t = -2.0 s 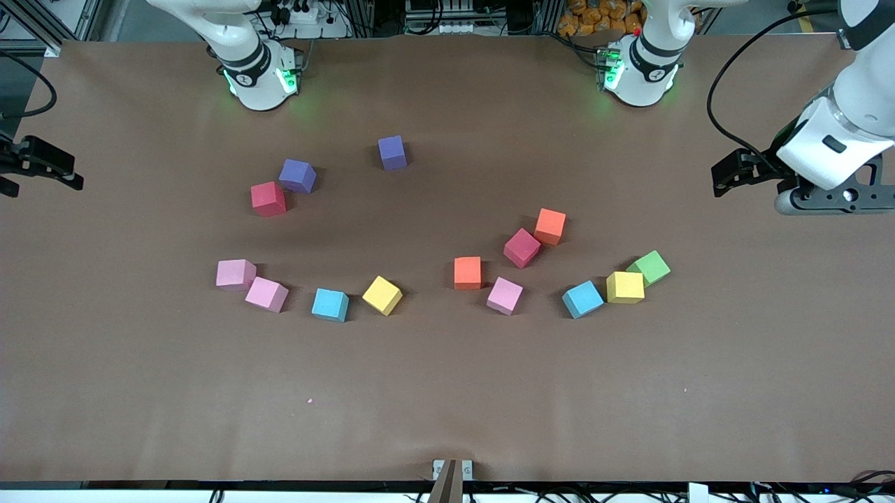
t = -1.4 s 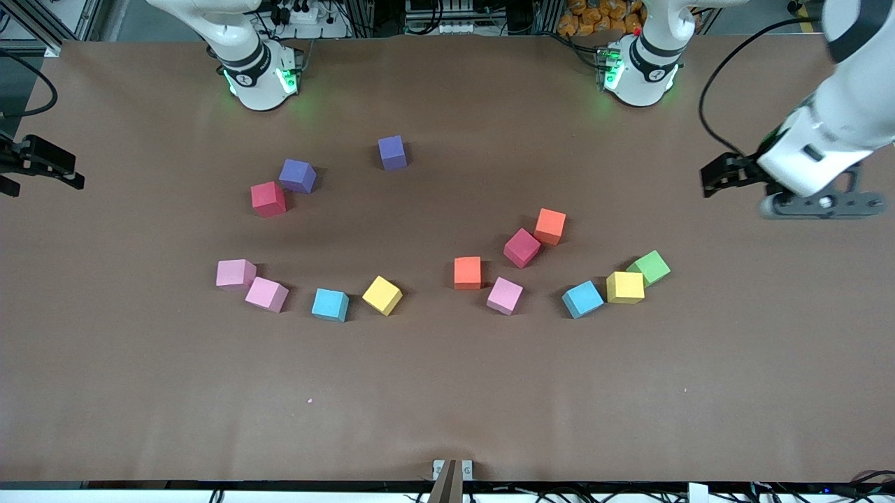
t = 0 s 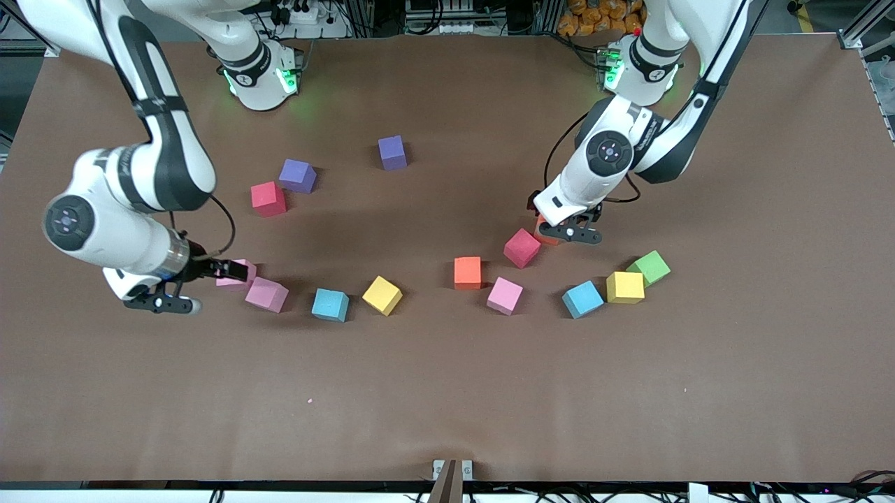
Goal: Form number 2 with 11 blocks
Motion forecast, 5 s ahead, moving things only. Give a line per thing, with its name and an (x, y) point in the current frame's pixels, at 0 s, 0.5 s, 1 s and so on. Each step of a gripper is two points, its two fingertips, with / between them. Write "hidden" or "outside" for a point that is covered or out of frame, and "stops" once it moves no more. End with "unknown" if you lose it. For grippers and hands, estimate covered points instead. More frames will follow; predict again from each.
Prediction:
orange cube: (550, 226) hidden hidden hidden hidden (478, 173) (468, 167) (458, 159) (456, 156) (456, 154) hidden
pink cube: (267, 295) (267, 295) (267, 295) (267, 295) (268, 295) (269, 296) (276, 284) (291, 260) (313, 231) (334, 213) (357, 200)
robot's left gripper: (538, 214)/(575, 220) (534, 214)/(571, 219) (535, 217)/(571, 223) (533, 222)/(559, 227) (513, 207)/(535, 208) (476, 174)/(498, 174) (455, 156)/(476, 156) (446, 153)/(467, 153) (444, 151)/(465, 151) (439, 153)/(469, 152) (452, 164)/(489, 159)
robot's right gripper: (205, 274)/(244, 278) (226, 288)/(262, 298) (234, 290)/(269, 301) (236, 290)/(269, 304) (243, 292)/(275, 307) (251, 292)/(280, 305) (256, 289)/(277, 297) (281, 251)/(303, 257) (295, 227)/(319, 232) (328, 209)/(352, 212) (336, 203)/(360, 206)

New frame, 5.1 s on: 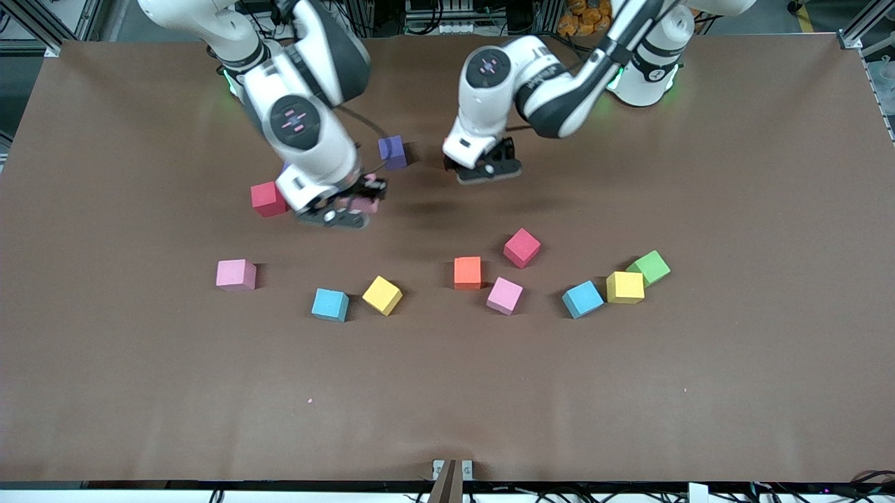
pink cube: (362, 197) (397, 168) hidden (429, 141) (426, 145) (425, 149) (427, 151) stops
robot's left gripper: (458, 174)/(495, 167) (516, 244)/(554, 235) (517, 273)/(556, 264) (479, 283)/(518, 276) (456, 274)/(494, 268) (452, 275)/(489, 270) (450, 276)/(487, 271) (450, 276)/(487, 271) (452, 276)/(486, 271) (454, 278)/(483, 273) (468, 280)/(490, 275)
robot's right gripper: (349, 195)/(373, 198) (403, 157)/(426, 156) (422, 139)/(441, 128) (421, 145)/(432, 128) (429, 155)/(433, 136) (423, 157)/(426, 139) (430, 159)/(432, 141) (432, 162)/(434, 145) (432, 165)/(434, 148) (433, 167)/(435, 141) (430, 160)/(433, 130)

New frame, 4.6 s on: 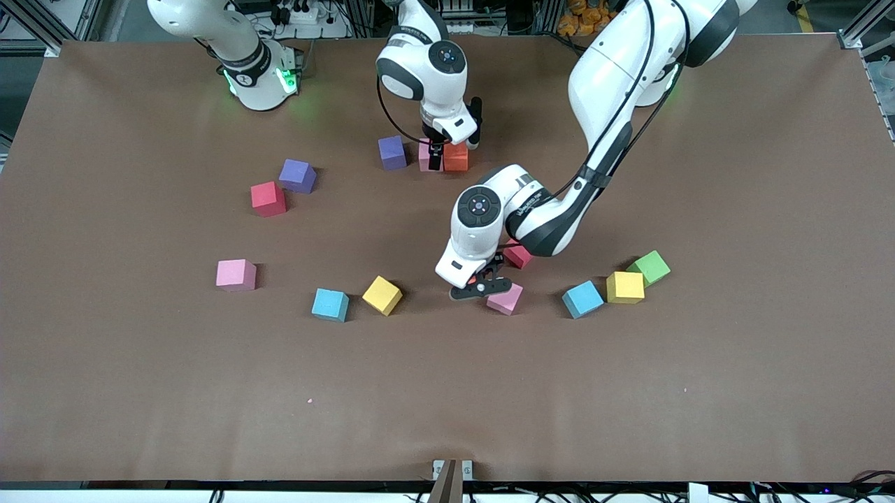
orange cube: (468, 274) hidden hidden hidden hidden (489, 180) (488, 176) (485, 170) (483, 164) stops
purple cube: (393, 152) (393, 152) (393, 152) (393, 152) (393, 152) (393, 152) (395, 156) (398, 161) (392, 179) (399, 190) (407, 198)
robot's left gripper: (457, 280)/(480, 275) (475, 278)/(497, 273) (496, 246)/(517, 238) (488, 211)/(505, 197) (491, 191)/(503, 174) (487, 189)/(495, 171) (490, 183)/(494, 165) (486, 178)/(489, 159) (483, 175)/(483, 157) (485, 167)/(484, 149) (484, 166)/(483, 148)
robot's right gripper: (433, 167)/(436, 138) (426, 156)/(430, 125) (406, 157)/(423, 130) (388, 153)/(416, 134) (380, 151)/(410, 135) (377, 154)/(406, 139) (377, 154)/(404, 143) (383, 158)/(402, 151) (378, 174)/(397, 169) (386, 184)/(405, 180) (397, 191)/(416, 187)

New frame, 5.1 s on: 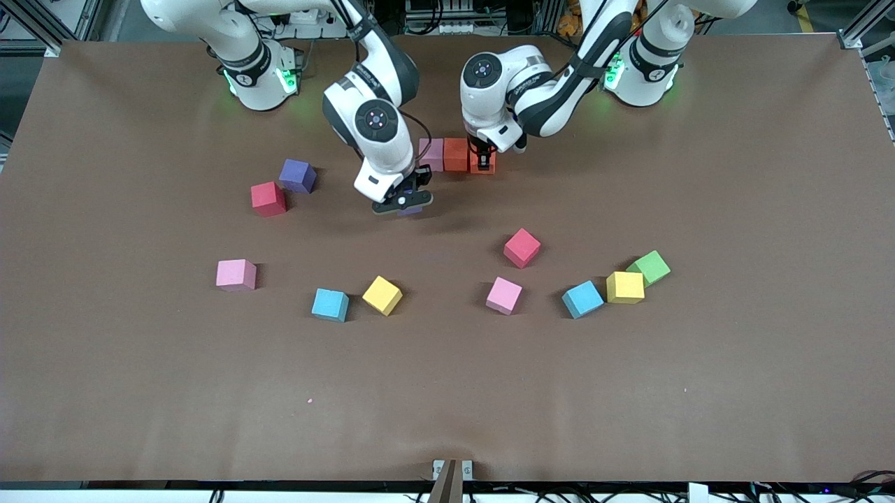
purple cube: (408, 200) (387, 205) (379, 207) (379, 207) (395, 202) (412, 198) (438, 193) hidden hidden hidden hidden
robot's left gripper: (483, 167)/(483, 149) (482, 167)/(481, 149) (479, 164)/(480, 147) (480, 169)/(482, 144) (477, 173)/(479, 143) (488, 181)/(491, 150) (513, 211)/(522, 180) (518, 233)/(537, 202) (520, 256)/(546, 228) (516, 257)/(542, 230) (512, 259)/(537, 232)
robot's right gripper: (395, 193)/(415, 189) (371, 204)/(390, 198) (369, 204)/(388, 197) (371, 202)/(390, 196) (384, 197)/(403, 192) (399, 193)/(419, 189) (426, 188)/(446, 186) (452, 183)/(472, 182) (460, 177)/(479, 176) (464, 177)/(482, 175) (467, 174)/(485, 173)

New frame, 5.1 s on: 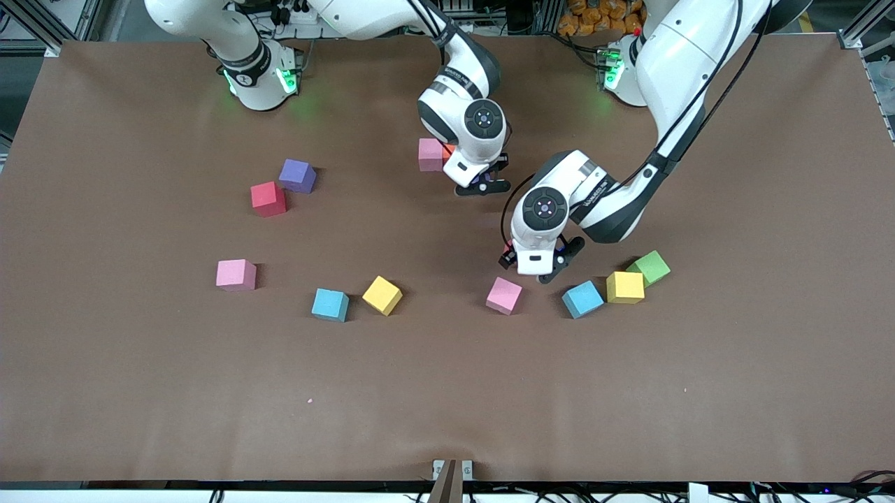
crimson cube: (522, 247) hidden (522, 247) hidden hidden hidden hidden (487, 198) stops
robot's left gripper: (511, 259)/(536, 233) (507, 260)/(531, 235) (511, 261)/(531, 240) (513, 259)/(530, 243) (499, 240)/(519, 228) (482, 216)/(504, 209) (475, 208)/(497, 203) (474, 202)/(496, 199) (471, 197)/(493, 195) (473, 195)/(494, 194) (465, 197)/(499, 194)
robot's right gripper: (468, 173)/(486, 171) (471, 168)/(490, 166) (466, 166)/(499, 162) (459, 174)/(495, 169) (427, 223)/(466, 223) (377, 254)/(416, 260) (361, 269)/(399, 278) (357, 279)/(391, 291) (363, 285)/(396, 300) stops

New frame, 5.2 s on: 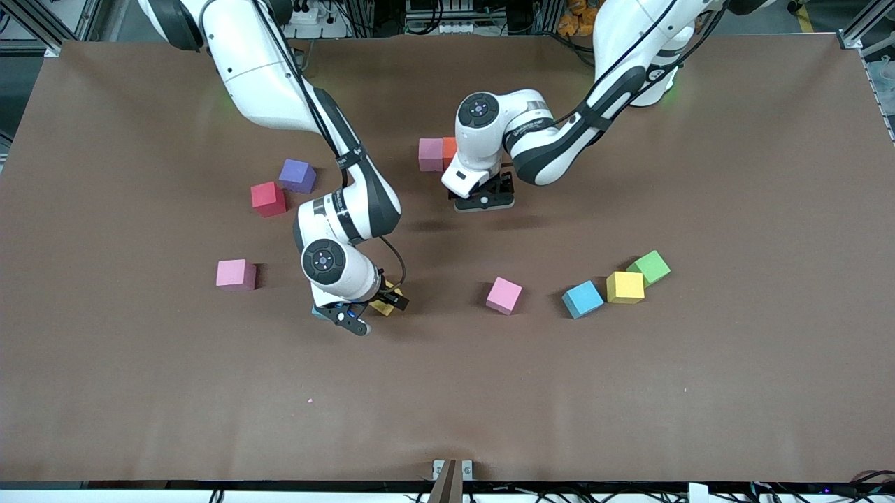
yellow cube: (383, 296) (395, 287) (406, 279) (417, 269) (425, 258) (429, 240) (438, 228) (443, 214) (448, 202) (453, 193) (453, 194)
robot's left gripper: (462, 203)/(497, 199) (488, 244)/(524, 232) (509, 285)/(540, 263) (512, 312)/(539, 285) (508, 315)/(528, 283) (503, 312)/(521, 279) (500, 310)/(517, 278) (498, 308)/(515, 279) (500, 306)/(512, 287) (508, 305)/(519, 286) (516, 296)/(528, 276)
robot's right gripper: (367, 285)/(398, 302) (372, 290)/(392, 300) (374, 283)/(395, 286) (406, 268)/(425, 260) (410, 266)/(423, 250) (421, 241)/(428, 223) (433, 238)/(435, 219) (445, 217)/(444, 199) (447, 206)/(448, 188) (451, 199)/(452, 182) (452, 200)/(453, 183)

